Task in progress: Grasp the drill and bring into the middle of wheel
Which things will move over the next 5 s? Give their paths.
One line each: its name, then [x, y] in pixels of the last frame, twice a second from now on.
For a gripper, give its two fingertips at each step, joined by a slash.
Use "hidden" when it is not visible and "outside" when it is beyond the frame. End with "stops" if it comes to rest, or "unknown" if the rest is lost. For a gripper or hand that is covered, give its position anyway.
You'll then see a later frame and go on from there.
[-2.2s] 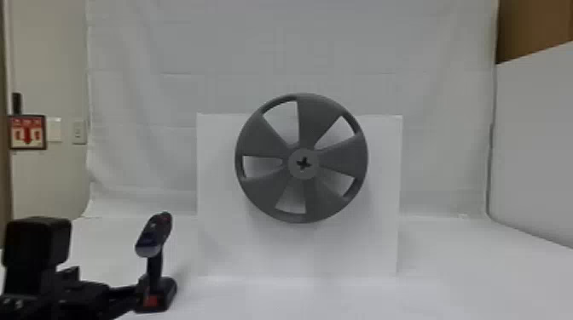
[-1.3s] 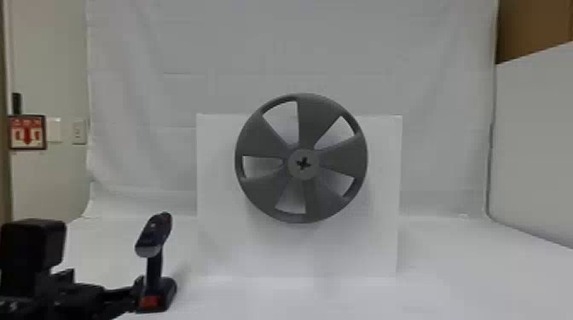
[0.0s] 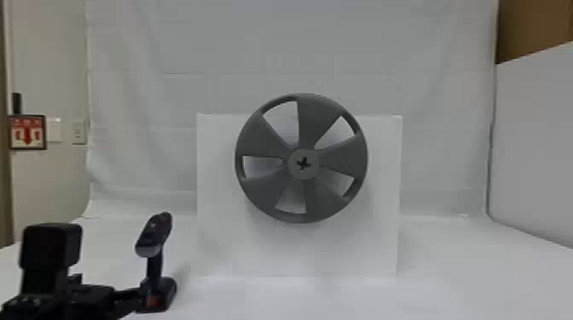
dark blue cordless drill: [156, 262] [156, 262] [156, 262] [156, 262] [156, 262] [156, 262] [156, 262] [156, 262] [150, 260] [151, 258] [160, 237]
robot's left gripper: [88, 277]/[149, 280] [108, 276]/[164, 275] [123, 271]/[176, 269] [122, 265]/[174, 262] [129, 266]/[180, 263] [132, 265]/[183, 262] [131, 263]/[181, 261] [147, 260]/[169, 258] [148, 258]/[161, 257] [149, 256]/[162, 255] [135, 244]/[149, 244]

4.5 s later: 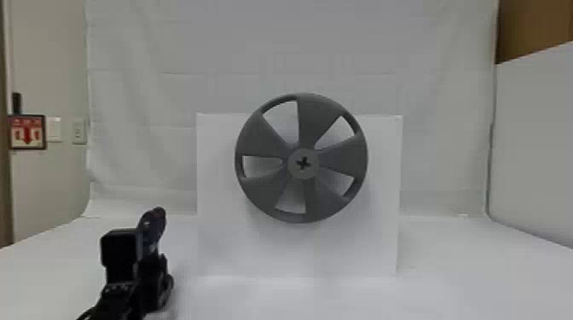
dark blue cordless drill: [151, 258] [160, 237] [168, 215] [190, 203] [232, 206] [260, 210] [280, 212] [294, 214] [291, 214] stops
robot's left gripper: [149, 256]/[162, 255] [135, 244]/[149, 244] [153, 217]/[168, 218] [202, 200]/[217, 202] [235, 201]/[250, 205] [263, 207]/[278, 211] [284, 211]/[298, 214] [296, 211]/[310, 214] [290, 212]/[304, 215] stops

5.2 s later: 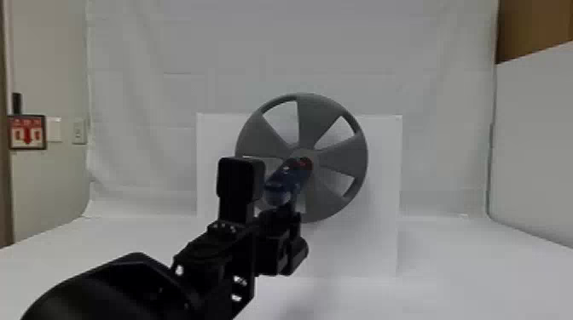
dark blue cordless drill: [287, 215] [287, 215] [286, 214] [288, 215] [275, 217] [245, 228] [227, 245] [212, 258] [210, 262] [208, 267] [206, 270]
robot's left gripper: [286, 211]/[299, 214] [285, 211]/[299, 214] [285, 211]/[298, 214] [285, 211]/[299, 214] [278, 210]/[291, 213] [242, 225]/[255, 226] [217, 245]/[230, 245] [210, 258]/[223, 258] [208, 263]/[221, 263] [206, 264]/[219, 264] [197, 265]/[223, 265]

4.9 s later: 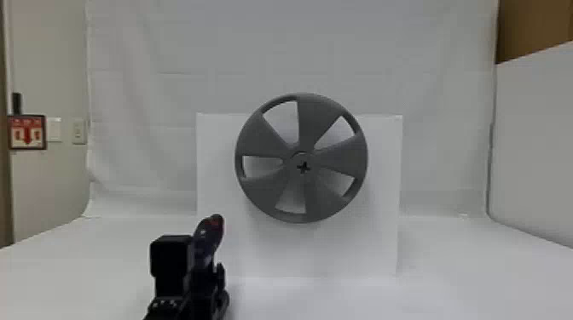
robot's left gripper: [202, 265]/[220, 265] [182, 271]/[233, 270] [182, 265]/[234, 269] [161, 264]/[205, 276] [117, 264]/[159, 280] [61, 256]/[113, 265] [57, 260]/[113, 264] [62, 257]/[117, 262] [60, 255]/[117, 259] [57, 257]/[116, 259] [61, 260]/[120, 262]

